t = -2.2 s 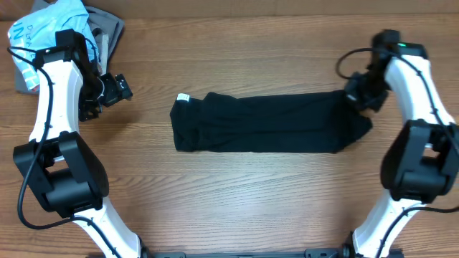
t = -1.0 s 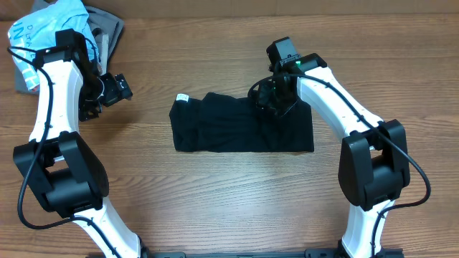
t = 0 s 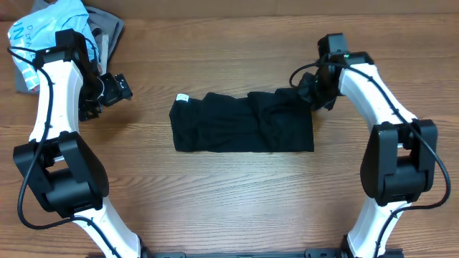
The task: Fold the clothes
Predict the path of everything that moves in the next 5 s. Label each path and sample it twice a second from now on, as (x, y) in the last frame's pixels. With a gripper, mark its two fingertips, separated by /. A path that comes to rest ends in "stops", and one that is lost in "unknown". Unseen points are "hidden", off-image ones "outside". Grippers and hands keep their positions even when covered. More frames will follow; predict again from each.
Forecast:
black garment: (243, 122) (243, 122) (244, 121) (244, 121) (244, 121) (244, 121) (244, 121) (244, 121) (222, 125) (186, 121) (188, 118)
robot's left gripper: (99, 116)/(129, 99) (99, 116)/(130, 99) (99, 116)/(130, 99) (99, 116)/(129, 99) (100, 117)/(130, 100) (130, 123)/(155, 108) (169, 116)/(190, 105) (189, 116)/(205, 107) (181, 126)/(182, 126) (119, 107)/(119, 107) (175, 79)/(176, 79)
robot's right gripper: (299, 102)/(300, 103) (259, 102)/(259, 102) (281, 93)/(285, 95) (264, 123)/(267, 124) (250, 141)/(250, 141) (317, 78)/(350, 93) (375, 80)/(404, 103) (371, 82)/(401, 104) (371, 82)/(401, 104) (363, 90)/(391, 112) (353, 105)/(379, 127)

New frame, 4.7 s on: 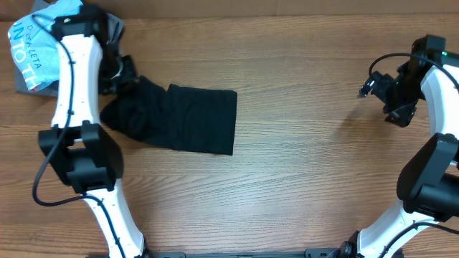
black garment: (174, 117) (198, 119) (219, 122) (222, 123) (221, 123) (222, 123) (233, 126) (232, 126) (229, 124) stops
robot's left gripper: (133, 90)/(134, 90) (199, 82)/(199, 82) (224, 103)/(225, 103) (238, 106)/(247, 107) (210, 77)/(228, 80) (236, 115)/(247, 118) (250, 115)/(267, 121) (247, 121)/(272, 131) (196, 103)/(223, 108) (221, 146)/(226, 147) (243, 159)/(243, 159)
robot's right gripper: (358, 98)/(385, 119) (353, 106)/(379, 127) (352, 105)/(378, 127) (352, 105)/(378, 127) (351, 103)/(377, 125) stops

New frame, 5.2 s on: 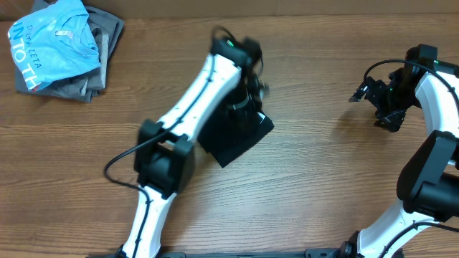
black garment: (228, 123) (228, 123) (231, 127) (231, 127) (231, 127) (231, 127) (234, 128) (238, 130) (206, 88) (163, 47) (110, 20)
robot's left gripper: (245, 127)/(245, 128) (207, 116)/(207, 116) (237, 166)/(237, 166) (260, 150)/(261, 150) (177, 74)/(207, 79) (180, 90)/(202, 88) (200, 106)/(220, 107) (218, 113)/(221, 114) (201, 85)/(202, 86) (142, 34)/(143, 34) outside

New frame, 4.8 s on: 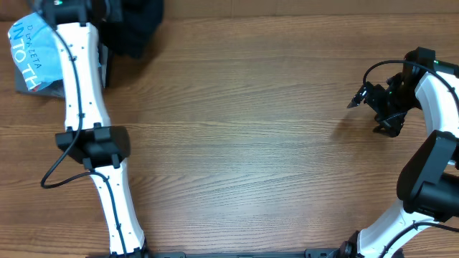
black garment: (129, 23) (82, 16) (70, 21) (60, 27) (56, 30) (55, 31) (55, 33) stops
robot's left gripper: (106, 6)/(108, 6) (51, 4)/(52, 4) (30, 23)/(32, 22) (25, 41)/(27, 39) outside/(17, 44) outside/(4, 7) (52, 47)/(59, 42) (5, 9)/outside (9, 21)/outside stops
robot's right gripper: (348, 108)/(374, 130) (348, 110)/(373, 132) (347, 113)/(373, 135) (347, 115)/(373, 138) (347, 116)/(373, 138) (348, 115)/(372, 136) (349, 111)/(372, 133) (363, 90)/(387, 114) (392, 129)/(424, 156) (397, 170)/(434, 195) (392, 174)/(430, 198)

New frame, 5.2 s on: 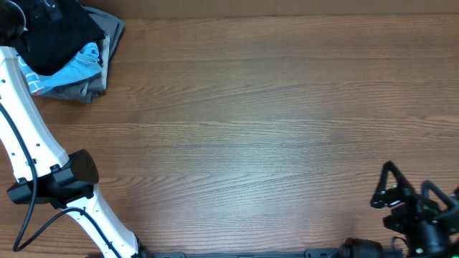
robot's left gripper: (12, 23)/(52, 2) (13, 24)/(52, 2) (13, 24)/(53, 3) (13, 24)/(53, 3) (13, 24)/(53, 3) (44, 36)/(84, 18) (87, 97)/(132, 87) (110, 125)/(152, 125) (115, 142)/(157, 143) (118, 153)/(157, 151) (117, 153)/(156, 151)
robot's right gripper: (386, 163)/(424, 180) (351, 144)/(385, 149) (346, 138)/(379, 142) (341, 142)/(373, 147) stops

